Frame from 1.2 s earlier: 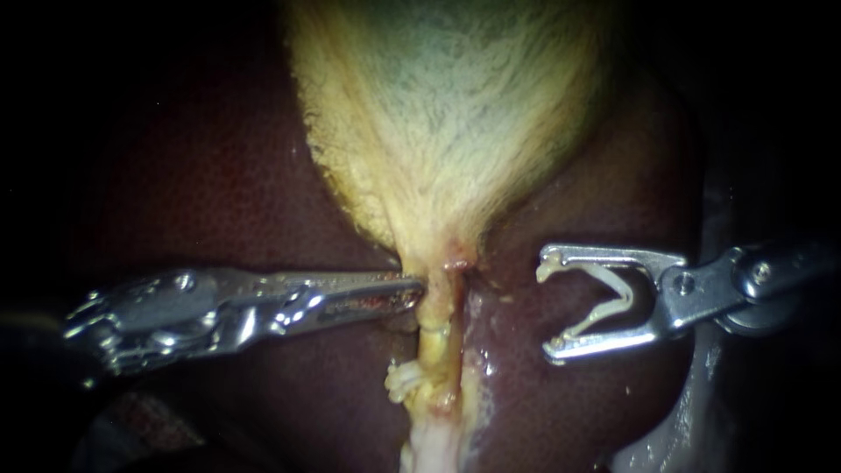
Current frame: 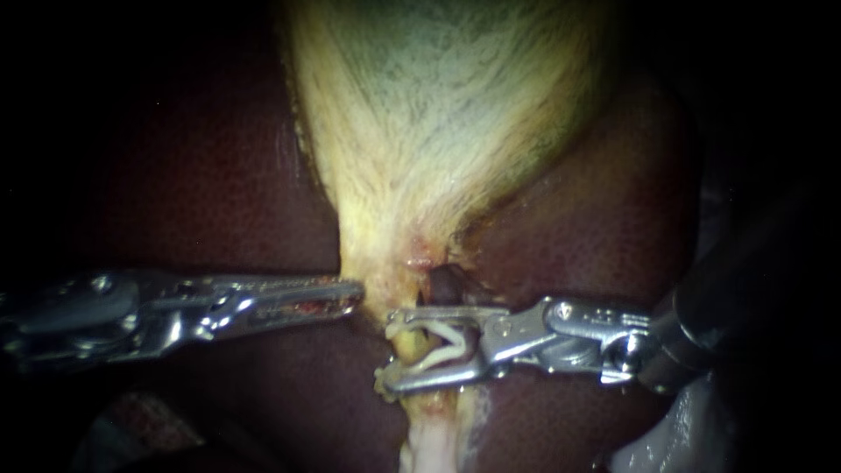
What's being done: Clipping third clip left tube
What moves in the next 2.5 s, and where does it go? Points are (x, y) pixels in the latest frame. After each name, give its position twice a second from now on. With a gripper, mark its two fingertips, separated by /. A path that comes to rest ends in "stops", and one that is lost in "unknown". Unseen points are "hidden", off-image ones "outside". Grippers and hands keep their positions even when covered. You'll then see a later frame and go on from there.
white surgical clip: (430, 344) (436, 336) (410, 359) (395, 363) (393, 354) (398, 342)
right gripper: (389, 317)/(386, 388) (397, 306)/(395, 374) (371, 326)/(375, 399) (358, 331)/(360, 403) (357, 325)/(353, 388) (362, 321)/(358, 362)

